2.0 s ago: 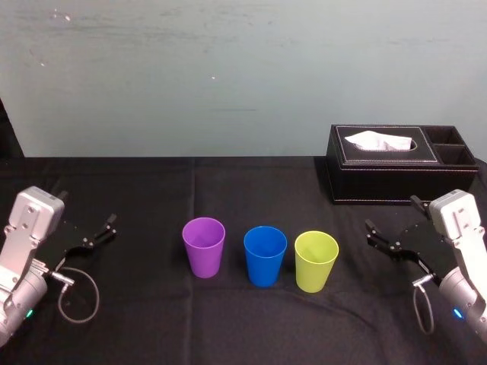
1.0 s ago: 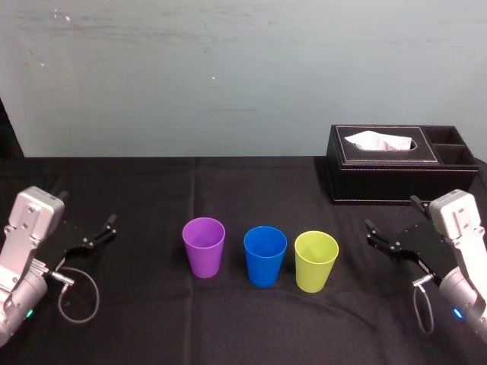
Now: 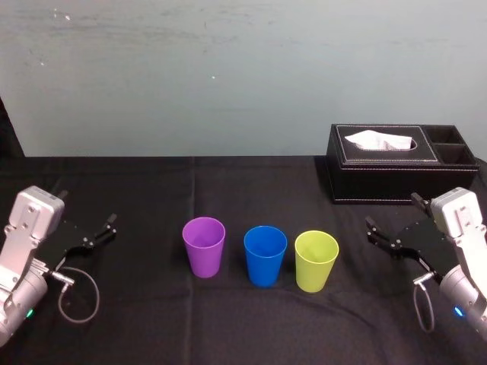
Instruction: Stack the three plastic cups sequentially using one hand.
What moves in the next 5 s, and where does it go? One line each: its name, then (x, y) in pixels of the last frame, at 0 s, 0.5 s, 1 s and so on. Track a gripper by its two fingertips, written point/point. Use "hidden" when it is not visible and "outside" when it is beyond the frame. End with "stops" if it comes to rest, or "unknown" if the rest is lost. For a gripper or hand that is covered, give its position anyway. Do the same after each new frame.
robot's right gripper: (369, 217)/(411, 196) (381, 234)/(422, 213) (360, 290)/(397, 267) (328, 297)/(364, 272) (310, 289)/(345, 267) (298, 283)/(333, 262) (292, 278)/(328, 257) (288, 278)/(323, 257) (285, 276)/(321, 255) (290, 274)/(326, 254) (290, 271)/(326, 253)

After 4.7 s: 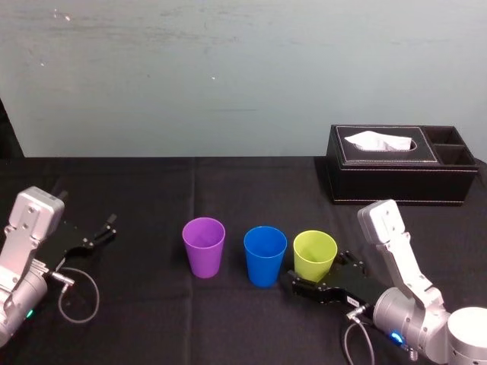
lime green plastic cup: (314, 260) (314, 260) (314, 259) (315, 258) (316, 253) (322, 227) (303, 193) (252, 188) (212, 192) (201, 198) (201, 204)
robot's right gripper: (290, 273)/(326, 254) (290, 271)/(326, 252) (289, 269)/(325, 251) (293, 267)/(320, 253) (294, 265)/(320, 252) (300, 235)/(326, 221) (276, 200)/(302, 185) (227, 198)/(252, 181) (189, 205)/(215, 186) (179, 210)/(204, 192) (179, 215)/(204, 198)

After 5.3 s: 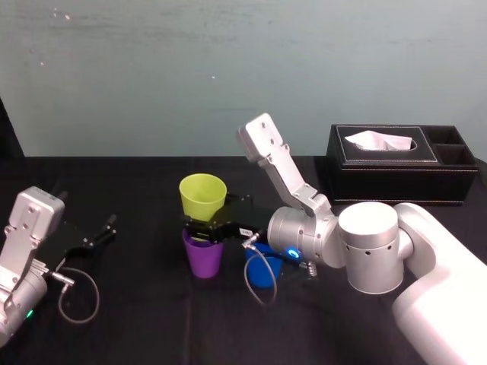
lime green plastic cup: (203, 207) (202, 211) (203, 217) (203, 227) (203, 237) (203, 242) stops
robot's right gripper: (182, 218)/(207, 200) (181, 222)/(205, 205) (184, 225)/(208, 208) (183, 228)/(207, 211) (179, 232)/(213, 207) (179, 232)/(213, 207) (183, 211)/(220, 186) (224, 212)/(263, 187) (275, 263)/(316, 243) (269, 283)/(310, 263) (259, 282)/(298, 262)

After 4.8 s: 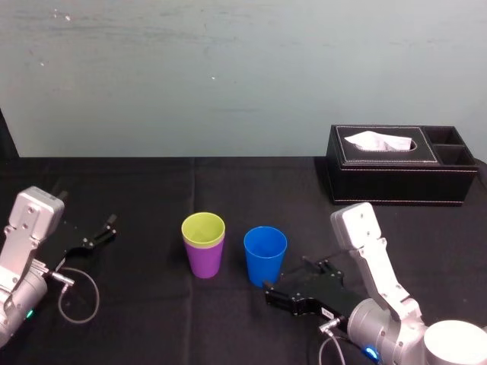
blue plastic cup: (265, 255) (265, 255) (265, 255) (265, 255) (265, 255) (265, 255) (265, 255) (265, 254) (266, 243) (260, 212) (236, 195)
robot's right gripper: (265, 282)/(305, 263) (254, 282)/(293, 263) (249, 274)/(288, 255) (246, 272)/(285, 254) (245, 270)/(283, 251) (245, 270)/(284, 251) (246, 269)/(283, 252) (251, 267)/(277, 254) (252, 260)/(279, 246) (252, 220)/(279, 206) (219, 209)/(245, 194)

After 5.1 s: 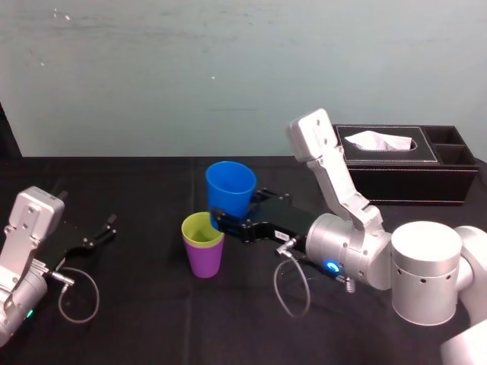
blue plastic cup: (229, 195) (210, 198) (209, 203) (208, 206) (206, 204) (204, 200) (203, 202) (201, 207) (201, 210) (203, 227) (203, 237)
robot's right gripper: (213, 210)/(240, 194) (196, 213)/(222, 195) (194, 219)/(220, 201) (196, 220)/(222, 203) (193, 219)/(219, 201) (190, 213)/(215, 195) (190, 216)/(215, 199) (187, 221)/(212, 203) (190, 224)/(214, 207) (188, 226)/(216, 206) (184, 229)/(220, 203)

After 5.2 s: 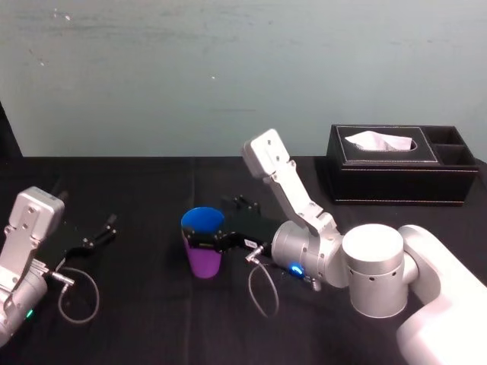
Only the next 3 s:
robot's right gripper: (184, 227)/(220, 201) (227, 182)/(269, 165) (276, 204)/(320, 194) (287, 227)/(329, 219) stops

